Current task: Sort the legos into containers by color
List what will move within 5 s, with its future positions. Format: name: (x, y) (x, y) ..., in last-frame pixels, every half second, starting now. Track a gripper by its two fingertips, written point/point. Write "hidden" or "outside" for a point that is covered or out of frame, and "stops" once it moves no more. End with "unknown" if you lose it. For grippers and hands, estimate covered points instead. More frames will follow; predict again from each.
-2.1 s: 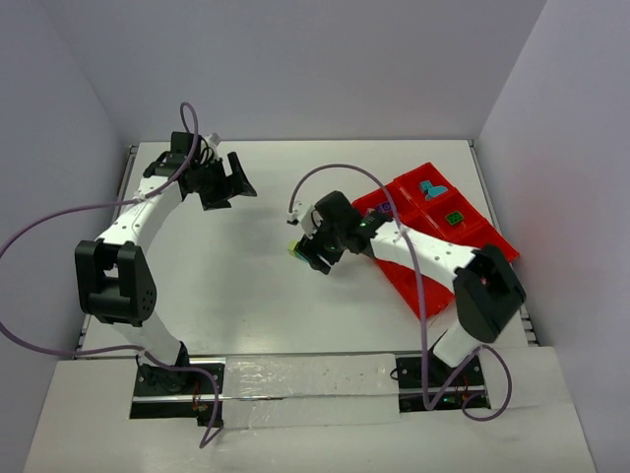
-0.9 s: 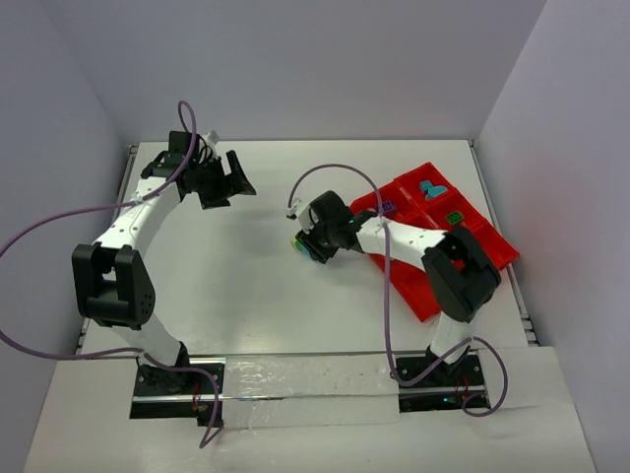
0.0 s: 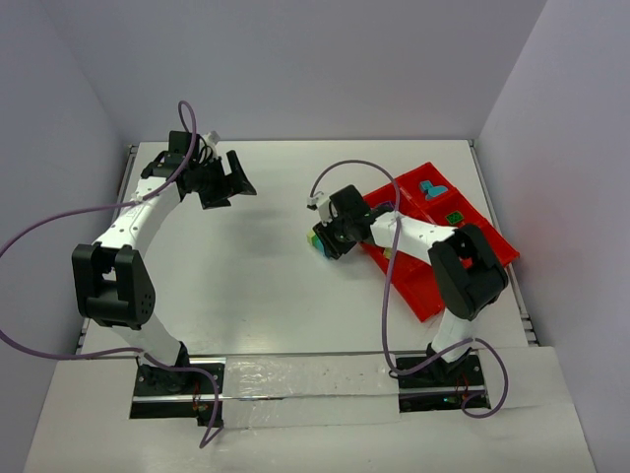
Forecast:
lime green lego brick: (313, 237) (315, 236) hidden (312, 236) (292, 200) (284, 190) (284, 189) (285, 187) (283, 185) (266, 177) (267, 178)
dark green lego brick: (318, 241) (320, 240) hidden (317, 239) (299, 204) (293, 194) (293, 194) (293, 192) (291, 190) (274, 180) (275, 181)
square teal lego brick: (322, 246) (324, 245) hidden (322, 243) (306, 208) (301, 199) (300, 199) (300, 197) (298, 194) (282, 183) (282, 184)
long teal lego piece: (328, 249) (329, 247) hidden (327, 246) (313, 212) (307, 203) (307, 204) (306, 202) (308, 203) (342, 185) hidden
robot's left gripper: (230, 203)/(255, 192) (230, 203)/(255, 192) (230, 203)/(255, 192) (230, 203)/(254, 192) (248, 193)/(266, 187) (268, 188)/(272, 189) (289, 199)/(289, 202) (298, 201)/(297, 203) (298, 199)/(298, 200) (279, 189)/(280, 189) (279, 190)/(281, 190)
robot's right gripper: (327, 254)/(334, 247) (326, 250)/(334, 242) (321, 250)/(334, 239) (323, 248)/(330, 241) (309, 208)/(314, 202) (303, 205)/(304, 200) (303, 208)/(303, 203) (302, 207)/(302, 202) (302, 209)/(302, 204) (344, 183)/(350, 181) (419, 164)/(430, 167)

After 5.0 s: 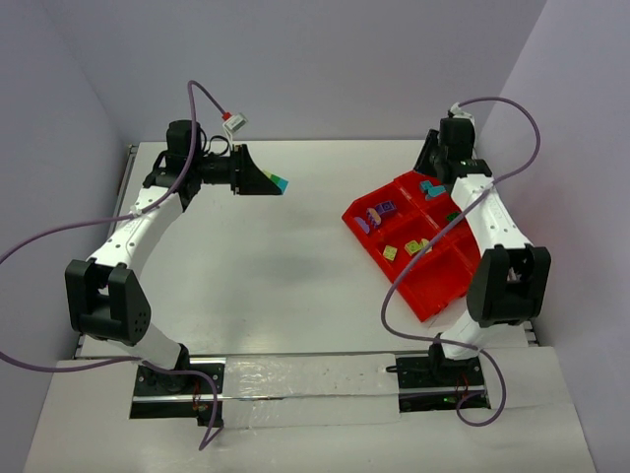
robot's right gripper: (419, 164)/(430, 167) (421, 171)/(434, 175) (417, 166)/(436, 172) (334, 161)/(347, 153) (299, 183)/(305, 169) (288, 199)/(297, 178) (278, 201)/(286, 180) (277, 196)/(284, 177) (276, 190)/(285, 169) (277, 188)/(282, 175) (277, 188)/(282, 175)

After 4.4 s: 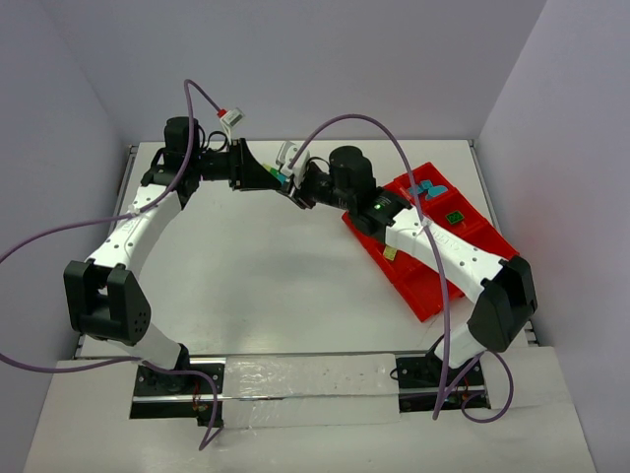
square teal lego brick: (282, 177) (282, 178) (282, 178) (282, 178) (281, 179) hidden hidden hidden (414, 189) hidden (414, 189)
robot's left gripper: (278, 184)/(281, 183) (276, 185)/(282, 182) (275, 183)/(283, 180) (273, 178)/(278, 176) (273, 177)/(276, 175) (262, 174)/(265, 172) (261, 174)/(264, 172) (262, 171)/(265, 169) (262, 171)/(266, 170) (264, 175)/(267, 173) (269, 177)/(272, 175)
robot's right gripper: (277, 187)/(282, 175) (277, 188)/(282, 175) (277, 187)/(283, 174) (278, 186)/(283, 174) (278, 186)/(283, 174) (297, 195)/(303, 184) (387, 171)/(399, 168) (424, 171)/(434, 174) (418, 173)/(435, 178) (339, 174)/(354, 162) (277, 191)/(285, 170)

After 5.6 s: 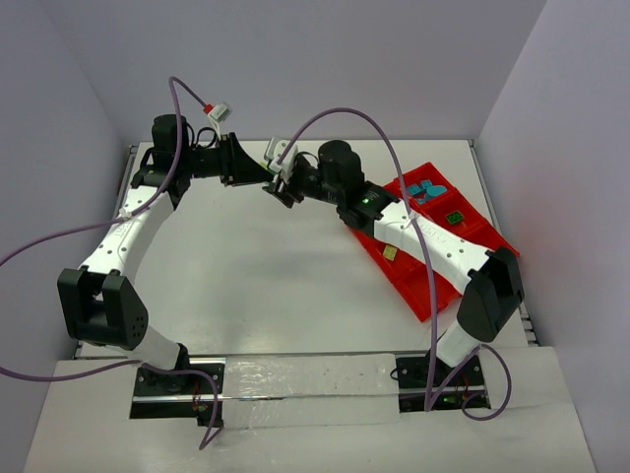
lime green lego brick: (262, 169) (262, 169) (265, 170) (267, 170) (268, 170) (269, 171) (264, 169) (282, 172) (342, 192) (356, 209) (383, 222)
dark green lego brick: (270, 171) (270, 171) (272, 176) (273, 178) (274, 178) (276, 182) (315, 187) hidden hidden (447, 225) (450, 226)
robot's left gripper: (269, 177)/(273, 175) (269, 177)/(272, 175) (266, 178)/(276, 173) (268, 176)/(273, 173) (267, 173)/(270, 171) (267, 173)/(271, 172) (264, 171)/(267, 169) (286, 177)/(290, 175) (339, 195)/(345, 195) (353, 211)/(360, 212) (386, 220)/(393, 222)
robot's right gripper: (262, 187)/(270, 166) (263, 184)/(268, 171) (265, 182)/(270, 170) (268, 184)/(273, 171) (268, 184)/(274, 171) (270, 185)/(276, 173) (306, 196)/(313, 185) (413, 189)/(425, 189) (446, 209)/(455, 215) (447, 206)/(464, 219) (456, 189)/(474, 202)

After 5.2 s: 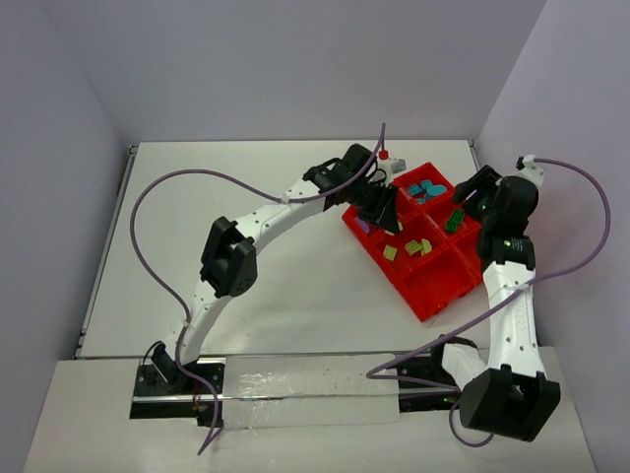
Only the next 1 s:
lime green lego brick: (394, 228) (401, 256) (401, 264)
robot's left gripper: (391, 229)/(398, 231) (396, 232)/(417, 239) (348, 200)/(375, 211)
robot's right gripper: (459, 186)/(477, 199) (459, 195)/(478, 208) (463, 196)/(488, 213)

